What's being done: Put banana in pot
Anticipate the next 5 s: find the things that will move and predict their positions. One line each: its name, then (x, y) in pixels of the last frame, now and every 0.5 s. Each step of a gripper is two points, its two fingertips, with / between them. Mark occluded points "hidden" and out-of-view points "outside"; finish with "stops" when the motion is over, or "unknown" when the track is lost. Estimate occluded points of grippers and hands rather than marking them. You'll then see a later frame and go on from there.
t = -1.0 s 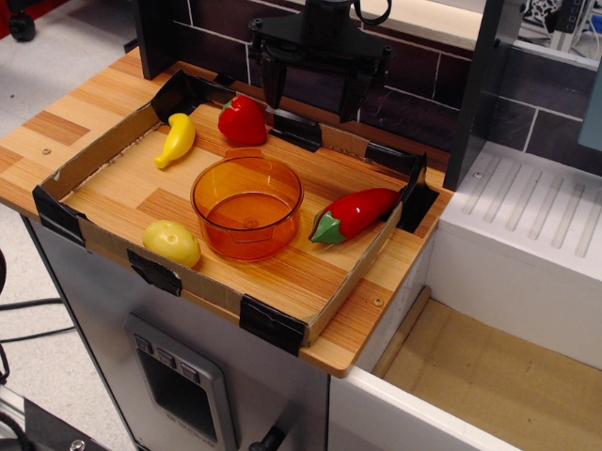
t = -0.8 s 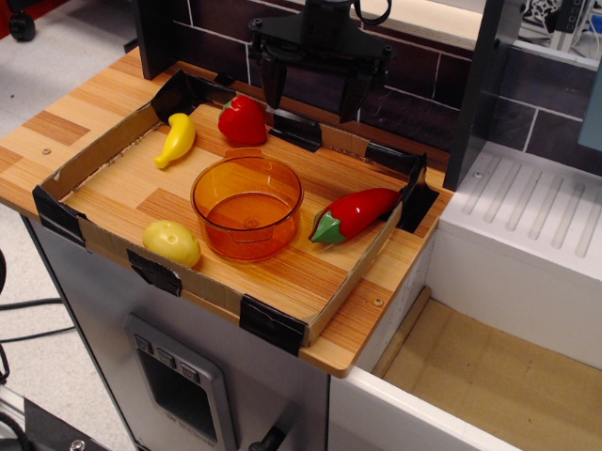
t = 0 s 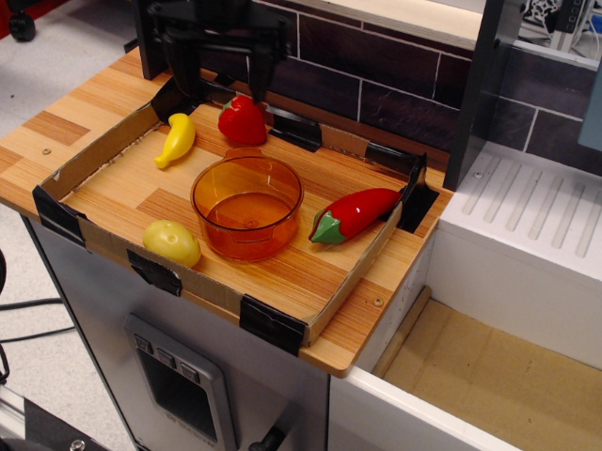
yellow toy banana: (178, 140) (178, 140) (178, 140) (178, 139) (178, 138) (175, 137) (178, 101) (233, 153) (246, 197) (242, 206) (239, 210)
black robot gripper: (188, 93)/(258, 103) (166, 111)/(231, 124) (145, 129)/(204, 144) (153, 142)/(199, 156) (161, 149)/(189, 161) (158, 149)/(187, 160) (160, 113)/(196, 125) (213, 166)/(249, 181) (222, 198)/(266, 213) (213, 125)/(277, 134) (206, 74)/(284, 80)

